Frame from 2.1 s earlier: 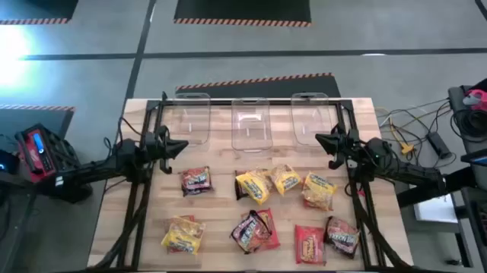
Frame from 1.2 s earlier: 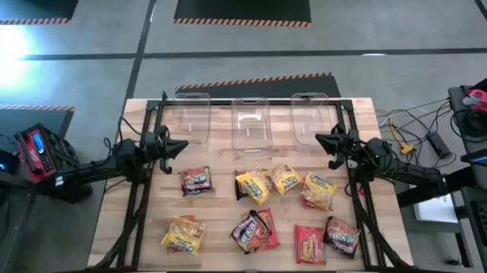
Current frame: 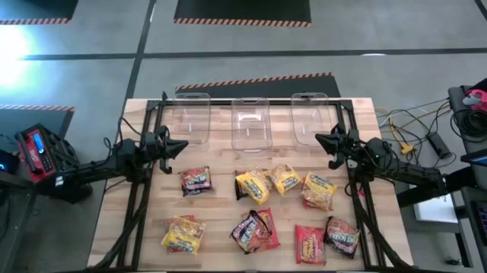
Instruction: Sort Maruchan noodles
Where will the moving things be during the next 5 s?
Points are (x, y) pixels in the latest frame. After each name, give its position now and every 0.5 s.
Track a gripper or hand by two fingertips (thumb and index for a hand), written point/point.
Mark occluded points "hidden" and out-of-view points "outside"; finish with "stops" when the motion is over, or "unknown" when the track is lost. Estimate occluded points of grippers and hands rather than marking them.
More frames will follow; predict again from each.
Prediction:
robot's left gripper: (189, 143)/(189, 143) (189, 143)/(189, 143) (189, 143)/(189, 143) (189, 143)/(189, 143) (189, 143)/(189, 143) (189, 143)/(189, 143) (189, 142)/(189, 142) (188, 142)/(188, 142) (186, 141)/(186, 141) (184, 143)/(184, 143) (176, 145)/(176, 145)

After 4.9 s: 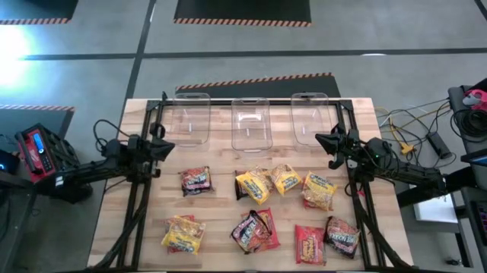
black and red noodle packet: (196, 181) (196, 181) (196, 181) (196, 181) (196, 181) (196, 181) (196, 181) (195, 181) (195, 180) (199, 177) (205, 176)
robot's left gripper: (175, 145)/(175, 145) (186, 142)/(186, 142) (197, 153)/(197, 153) (192, 175)/(192, 175) (185, 187)/(185, 187) (184, 190)/(185, 190) (181, 189)/(188, 190) (181, 188)/(193, 190) (176, 185)/(189, 187) (183, 181)/(195, 182) (190, 181)/(200, 182)

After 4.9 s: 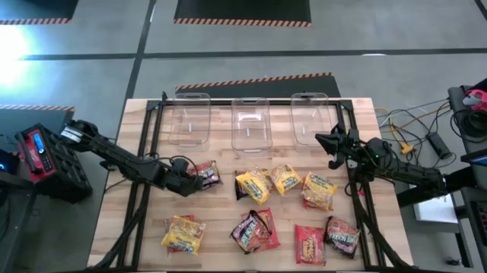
black and red noodle packet: (205, 176) (205, 176) (206, 177) (207, 178) (209, 180) (211, 172) (212, 165) (203, 170) (200, 173) stops
red and black portable power station: (53, 163) (53, 163) (53, 163) (53, 163) (53, 163) (53, 163) (53, 163) (53, 163) (53, 163) (55, 160) (56, 143)
hand on the left: outside outside outside outside outside outside outside (103, 36)/(97, 39) (44, 119)/(38, 124) (35, 140)/(30, 146) (38, 124)/(31, 129)
hand on the right: outside outside outside outside outside outside (217, 52)/(221, 55) (180, 61)/(186, 63) (119, 71)/(127, 71) (88, 81)/(95, 81) (92, 111)/(101, 112)
robot's left gripper: (188, 181)/(199, 182) (191, 178)/(200, 179) (194, 181)/(198, 181) (196, 181)/(198, 182) (198, 180)/(198, 181) (199, 177)/(199, 177) (203, 166)/(203, 166) (199, 155)/(199, 155) (191, 159)/(191, 159) (189, 164)/(189, 164) (191, 176)/(191, 176)

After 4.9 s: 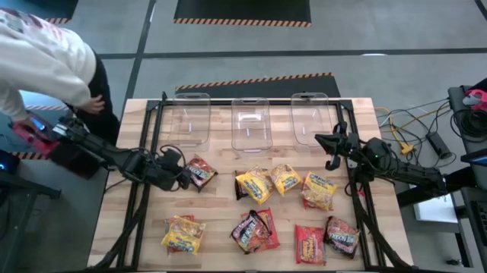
red and black portable power station: (56, 146) (55, 132) (61, 136) (63, 142) (61, 148) (62, 143) (64, 135) (65, 132) stops
hand on the left: (35, 127)/(28, 131) (48, 112)/(43, 119) (51, 121)/(46, 126) (51, 130)/(46, 134) (47, 136)/(42, 140) (48, 129)/(43, 133) (50, 119)/(46, 124) (49, 121)/(45, 125) (46, 123)/(41, 127) (46, 113)/(40, 118) (61, 95)/(55, 101)
hand on the right: (90, 111)/(100, 112) (99, 110)/(108, 113) (101, 111)/(111, 114) (102, 111)/(112, 114) (101, 111)/(110, 114) (99, 111)/(108, 114) (96, 112)/(105, 114) (95, 117)/(103, 118) (99, 117)/(107, 118) (101, 102)/(109, 106) (103, 93)/(110, 99)
robot's left gripper: (191, 172)/(191, 172) (190, 185)/(190, 185) (190, 185)/(190, 185) (192, 185)/(193, 185) (192, 189)/(196, 190) (191, 191)/(196, 192) (183, 186)/(188, 186) (183, 175)/(188, 177) (195, 178)/(200, 181) (215, 185)/(219, 188) (234, 185)/(237, 187)
robot's right gripper: (310, 138)/(311, 137) (311, 137)/(311, 136) (304, 134)/(304, 133) (289, 137)/(290, 136) (276, 144)/(279, 140) (256, 163)/(258, 159) (239, 169)/(241, 165) (229, 169)/(231, 165) (226, 165)/(227, 160) (238, 169)/(240, 165) (257, 181)/(258, 176)

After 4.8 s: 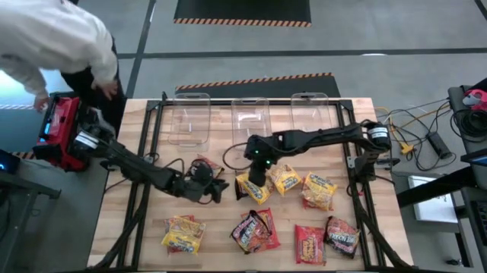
hand on the left: (46, 106)/(40, 112) (84, 79)/(78, 85) (135, 52)/(130, 57) (229, 39)/(224, 43) (314, 36)/(308, 42) (385, 29)/(378, 30) outside outside outside outside outside
hand on the right: (103, 93)/(110, 99) outside outside outside outside (454, 6)/(460, 8) outside outside outside outside outside
robot's left gripper: (226, 182)/(230, 184) (239, 188)/(242, 189) (243, 183)/(246, 184) (245, 184)/(248, 185) (245, 186)/(249, 188) (243, 187)/(248, 189) (245, 181)/(251, 182) stops
robot's right gripper: (250, 174)/(252, 169) (261, 178)/(262, 173) (256, 179)/(258, 173) (254, 180)/(255, 174) (253, 180)/(254, 175) (253, 180)/(254, 174) (252, 179)/(253, 174) (256, 179)/(257, 174) (272, 172)/(274, 167) (273, 171)/(274, 169) (269, 175)/(271, 171)

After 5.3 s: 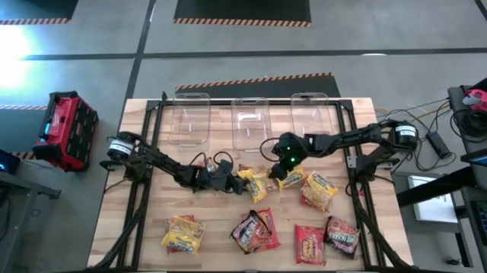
yellow noodle packet: (256, 184) (257, 184) (259, 184) (260, 183) (260, 184) (260, 184) (261, 185) (260, 185) (259, 186) (257, 178) (243, 151)
robot's left gripper: (245, 180)/(249, 181) (246, 179)/(249, 181) (250, 179)/(253, 182) (249, 178)/(254, 182) (248, 185)/(254, 186) (247, 185)/(253, 184) (250, 181)/(256, 182) (250, 181)/(254, 182) (251, 181)/(253, 182) (249, 172)/(252, 173) (236, 148)/(238, 150)
robot's right gripper: (268, 177)/(272, 173) (263, 177)/(266, 173) (262, 177)/(266, 173) (262, 176)/(265, 172) (261, 175)/(265, 171) (259, 177)/(263, 173) (257, 178)/(261, 174) (257, 177)/(260, 172) (259, 176)/(262, 171) (265, 167)/(268, 161) (269, 151)/(274, 144)

